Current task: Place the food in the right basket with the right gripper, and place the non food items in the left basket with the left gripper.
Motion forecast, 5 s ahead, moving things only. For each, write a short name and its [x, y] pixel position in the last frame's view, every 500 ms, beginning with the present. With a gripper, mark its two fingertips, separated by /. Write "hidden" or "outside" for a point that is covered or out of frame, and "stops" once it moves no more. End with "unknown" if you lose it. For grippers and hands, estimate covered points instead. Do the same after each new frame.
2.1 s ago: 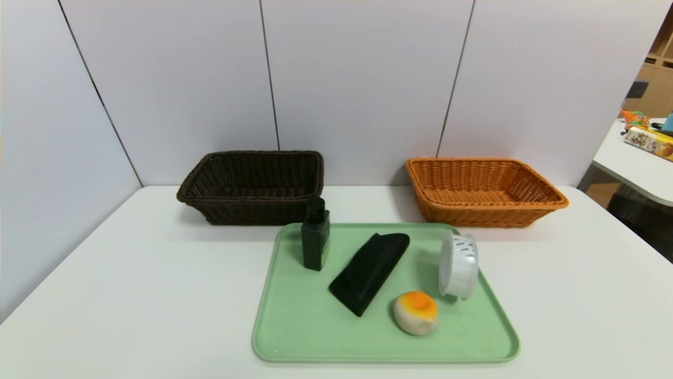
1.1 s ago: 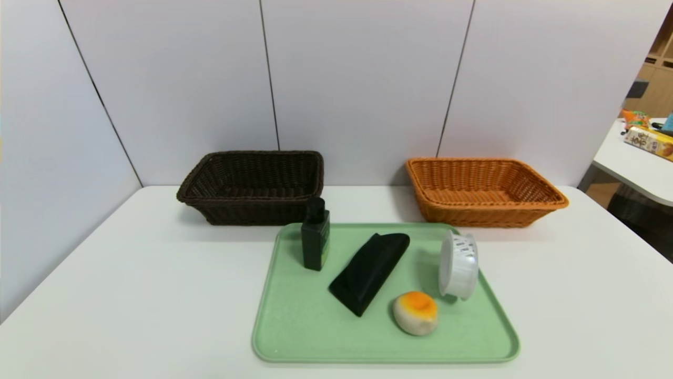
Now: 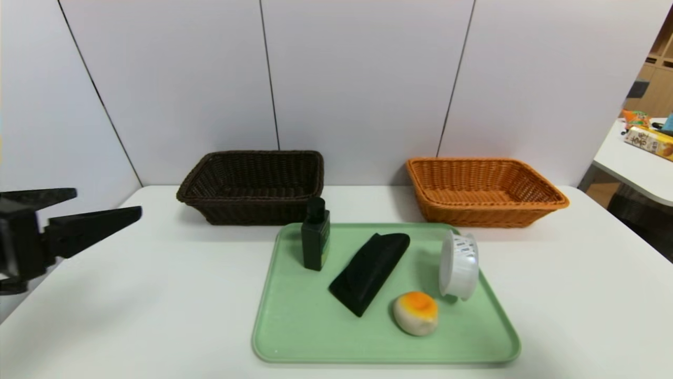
robot's left gripper: [59, 195]/[125, 209] [189, 215]/[245, 228] [217, 239]/[272, 256] [218, 246]/[272, 264] [210, 250]/[266, 268] [208, 253]/[263, 271] [206, 252]/[262, 270] [206, 252]/[262, 270] [206, 253]/[262, 270] [207, 253]/[262, 271] [205, 258]/[261, 276]
robot's right gripper: outside [592, 233]/[642, 217] [536, 215]/[592, 217] [528, 212]/[607, 231] [486, 253]/[571, 266] [461, 243]/[537, 255] [443, 238]/[511, 248] [437, 243]/[502, 253] [433, 253]/[497, 264] [432, 263]/[494, 273] [429, 269]/[488, 279]

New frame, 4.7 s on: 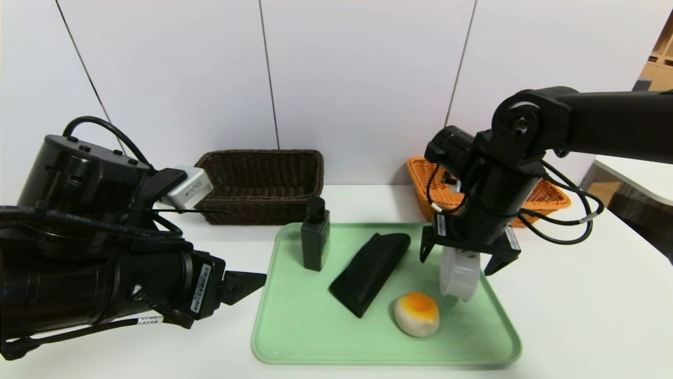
white plastic bowl: [460, 265] [460, 265] [461, 268] [465, 218] [469, 167] [457, 127] [411, 112] [366, 96] [327, 98] [311, 114] [308, 121]
robot's left gripper: [206, 256]/[262, 274] [205, 258]/[260, 275] [203, 256]/[258, 273] [202, 256]/[258, 273] [203, 251]/[259, 267] [202, 246]/[258, 262] [199, 244]/[256, 259] stops
robot's right gripper: [429, 266]/[490, 276] [440, 271]/[479, 277] [449, 271]/[469, 274] [448, 260]/[469, 262] [452, 207]/[477, 205] [442, 113]/[467, 113] [388, 57]/[411, 56] [341, 70]/[361, 68] [307, 104]/[324, 100] [296, 127]/[311, 122] [298, 129]/[312, 123]

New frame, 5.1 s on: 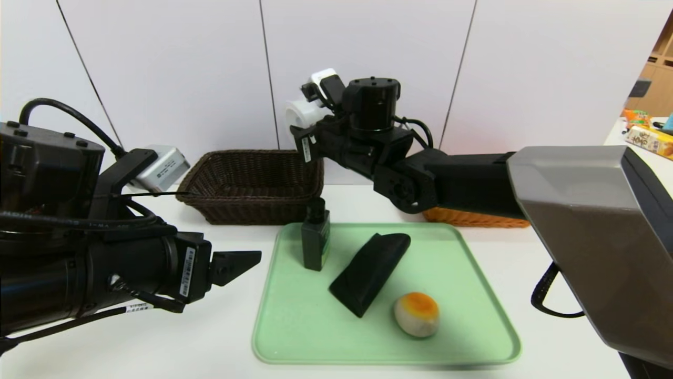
white plastic bowl: [308, 122] [290, 131] [288, 140] [292, 148] [291, 151] [282, 169] [272, 187] [268, 194] stops
robot's right gripper: [295, 129]/[309, 123] [279, 140]/[294, 133] [277, 149]/[291, 142] [282, 157]/[295, 150] [281, 161]/[294, 153] [283, 165]/[295, 158] [276, 170]/[305, 154] [273, 141]/[312, 121] [294, 102]/[344, 79] [364, 134]/[420, 106] [423, 214]/[478, 186]

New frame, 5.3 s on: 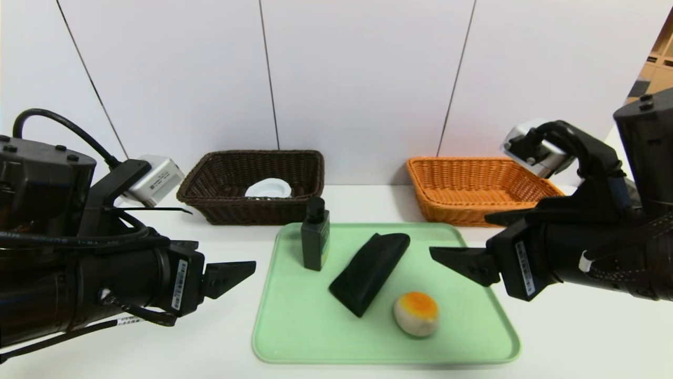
egg yolk pastry: [416, 314] [416, 314] [416, 314] [416, 314] [416, 314] [416, 314] [416, 314] [416, 314] [419, 311] [422, 286] [426, 254]
robot's right gripper: [441, 262]/[494, 228] [428, 305]/[483, 272] [420, 334]/[478, 302] [421, 344]/[477, 316] [414, 345]/[467, 317] [409, 340]/[460, 313] [406, 339]/[457, 312] [402, 336]/[451, 308] [416, 328]/[442, 312] [429, 319]/[430, 318] [434, 288]/[435, 287]

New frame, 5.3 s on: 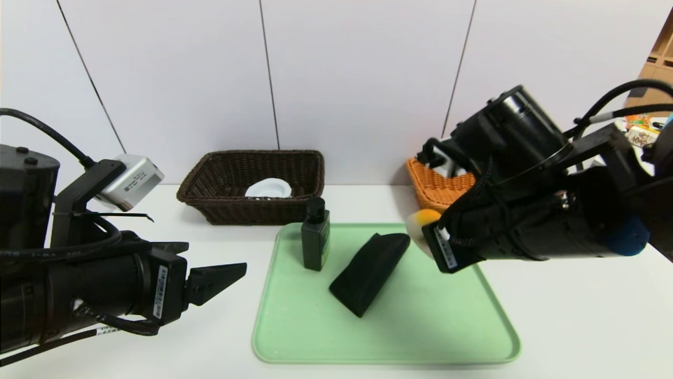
egg yolk pastry: [428, 233] [456, 161] [484, 108] [499, 115] [491, 144] [488, 156] [486, 165] [482, 173] [474, 177] [468, 178] [470, 186]
robot's right gripper: [437, 240]/[439, 239] [451, 144]/[453, 144] [491, 116]/[492, 116] [506, 113]/[507, 113] [494, 151]/[496, 150] [492, 162]/[493, 162] [489, 170]/[490, 170] [485, 180]/[486, 180] [473, 183]/[496, 181] [467, 183]/[503, 179] [466, 182]/[507, 176]

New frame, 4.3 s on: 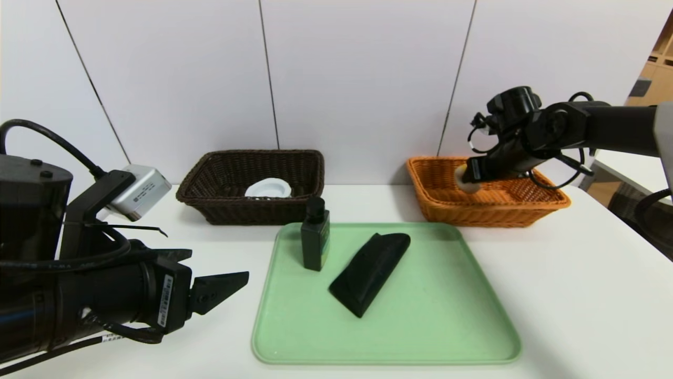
egg yolk pastry: [470, 178] [466, 179] [474, 195] [465, 194] stops
robot's left gripper: [188, 254]/[244, 273] [187, 254]/[243, 273] [187, 254]/[243, 272] [187, 253]/[243, 271] [187, 253]/[243, 271] [186, 252]/[242, 270] [183, 252]/[240, 270] [182, 254]/[239, 273] [195, 253]/[252, 273] [249, 241]/[310, 257] [286, 242]/[345, 254]
robot's right gripper: [469, 183]/[500, 180] [466, 182]/[505, 177] [466, 181]/[508, 176] [468, 174]/[513, 168] [474, 160]/[523, 153] [487, 161]/[544, 150] [540, 208]/[609, 197] [573, 258]/[645, 253] [583, 268]/[653, 263] [586, 280]/[656, 274] [586, 285]/[655, 279]

